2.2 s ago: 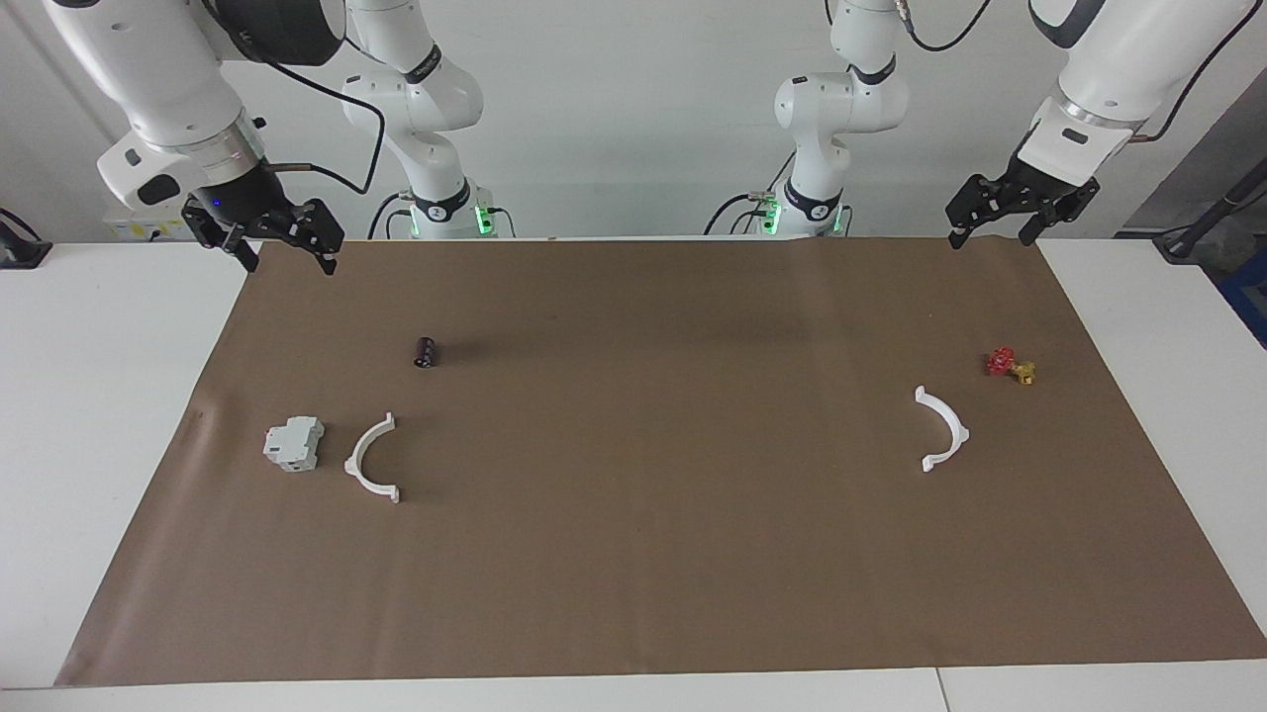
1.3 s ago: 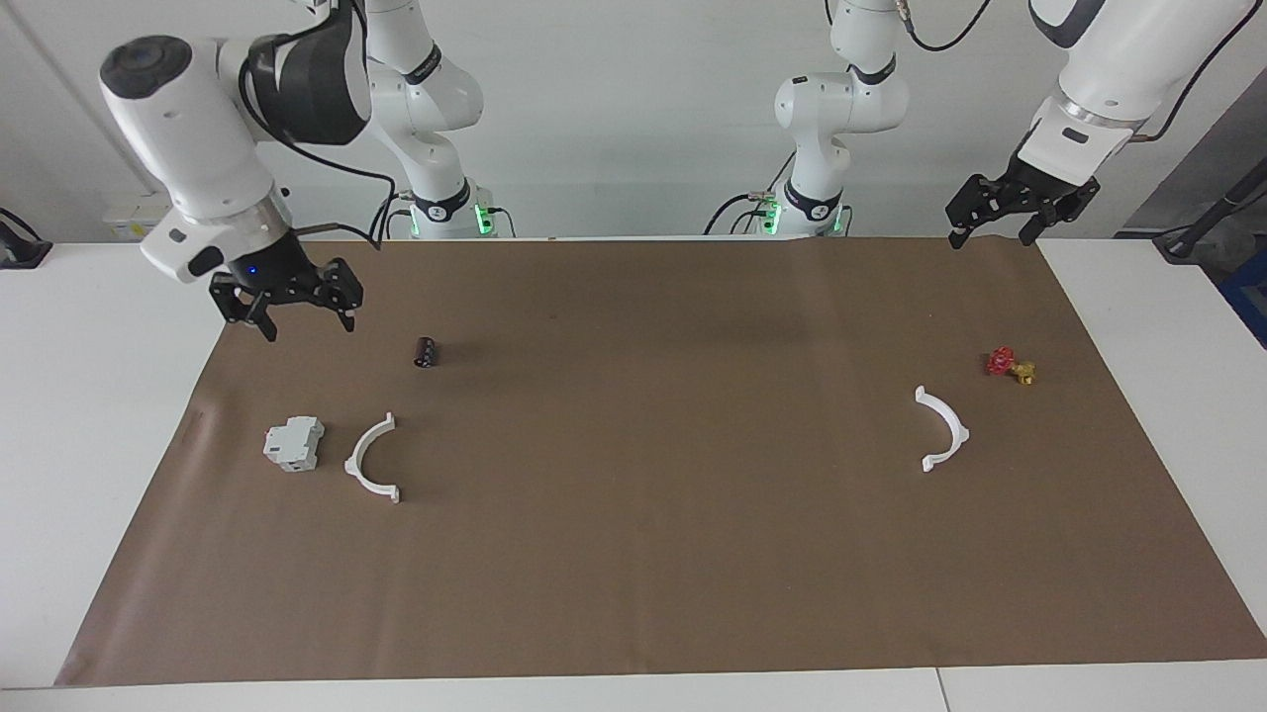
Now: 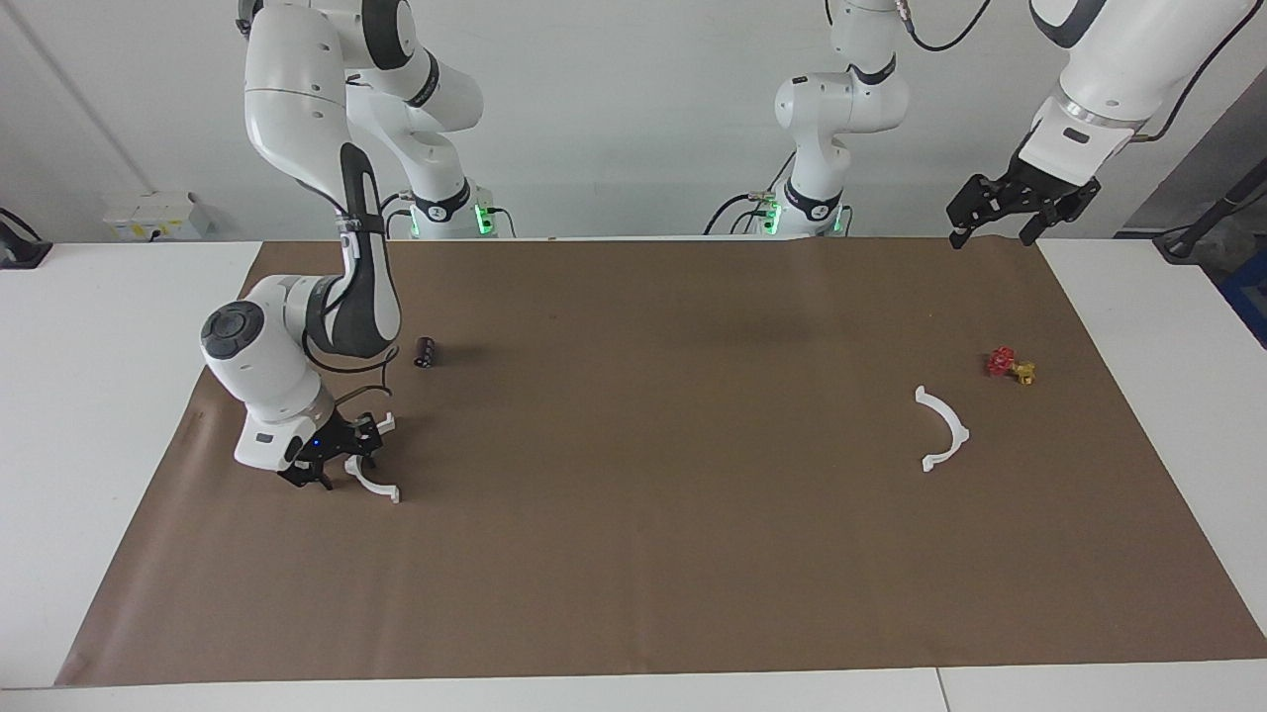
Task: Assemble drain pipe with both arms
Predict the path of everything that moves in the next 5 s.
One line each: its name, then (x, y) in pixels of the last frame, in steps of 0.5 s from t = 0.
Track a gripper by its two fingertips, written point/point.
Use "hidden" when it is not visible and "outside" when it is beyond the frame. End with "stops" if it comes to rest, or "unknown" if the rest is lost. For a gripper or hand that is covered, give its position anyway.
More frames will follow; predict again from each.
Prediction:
white half-ring pipe clamp: (368, 457) (370, 455) (502, 431) (616, 409) (635, 411) stops
robot's left gripper: (960, 242)/(1025, 239) (960, 243)/(1026, 239) (965, 247)/(1029, 242) (978, 270)/(1041, 264) (980, 326)/(1037, 317) (972, 402)/(1025, 391) (961, 427)/(1014, 419) (941, 447)/(991, 441) (941, 435)/(993, 430) stops
robot's right gripper: (328, 485)/(370, 465) (351, 478)/(363, 473) (477, 446)/(490, 443) (590, 421)/(602, 418) (613, 424)/(624, 421) (609, 427)/(620, 424) (599, 422)/(638, 416) (443, 379)/(509, 382) (270, 307)/(340, 314) (251, 280)/(324, 281) (260, 280)/(333, 280)

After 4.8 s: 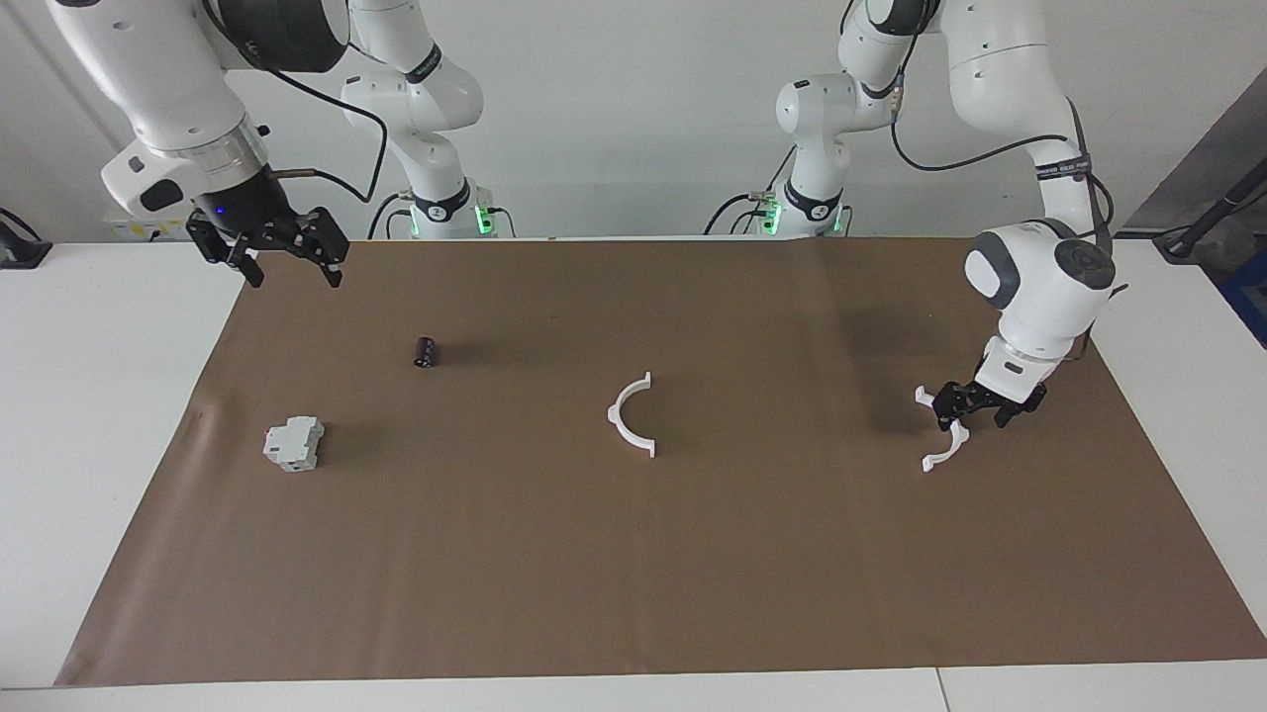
white half-ring pipe clamp: (946, 427) (946, 427) (946, 428) (942, 432) (900, 435) (798, 428) (726, 418) (693, 415) (675, 414) stops
robot's left gripper: (947, 427)/(1000, 423) (946, 433)/(998, 429) (943, 437)/(995, 432) (959, 440)/(971, 439) (929, 439)/(941, 437) (807, 428)/(818, 425) (724, 411)/(735, 409) (713, 420)/(724, 419) (682, 413)/(694, 413) stops

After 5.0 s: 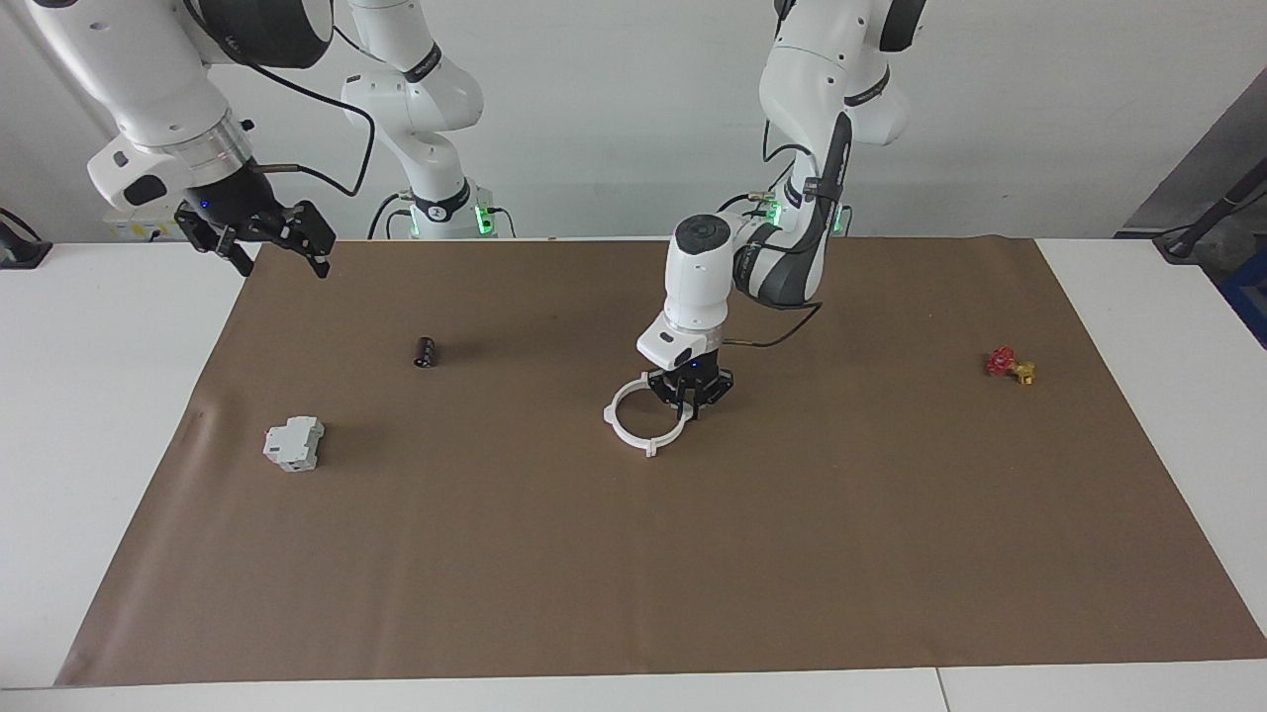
robot's left gripper: (680, 417)/(692, 417) (679, 418)/(691, 418) (660, 415)/(712, 416) (750, 399)/(807, 390) (940, 332)/(1003, 320) (977, 305)/(1040, 295) (980, 249)/(1047, 243) (967, 245)/(1030, 243) (943, 245)/(1008, 245) (926, 246)/(991, 245) (935, 252)/(1000, 250)

